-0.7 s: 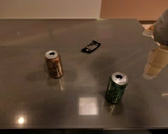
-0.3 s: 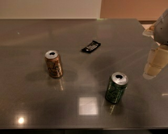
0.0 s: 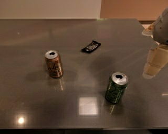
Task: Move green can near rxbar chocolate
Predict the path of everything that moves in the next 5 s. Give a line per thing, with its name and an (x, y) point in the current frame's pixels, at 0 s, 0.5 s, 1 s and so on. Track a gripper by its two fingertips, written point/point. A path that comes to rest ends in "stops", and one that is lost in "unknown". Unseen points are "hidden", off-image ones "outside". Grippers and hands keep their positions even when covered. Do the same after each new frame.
green soda can: (116, 88) (116, 88) (116, 88) (116, 88) (116, 87) (115, 86) (112, 77) (107, 64) (104, 52) (103, 46) (101, 44)
robot gripper: (143, 33)/(146, 76) (137, 40)/(142, 84) (128, 48)/(135, 94) (120, 55)/(127, 102) (115, 64)/(121, 97) (112, 70)/(115, 89) (108, 62)/(111, 80) (104, 49)/(106, 65) (102, 39)/(103, 53) (100, 33)/(101, 45) (99, 33)/(100, 43)

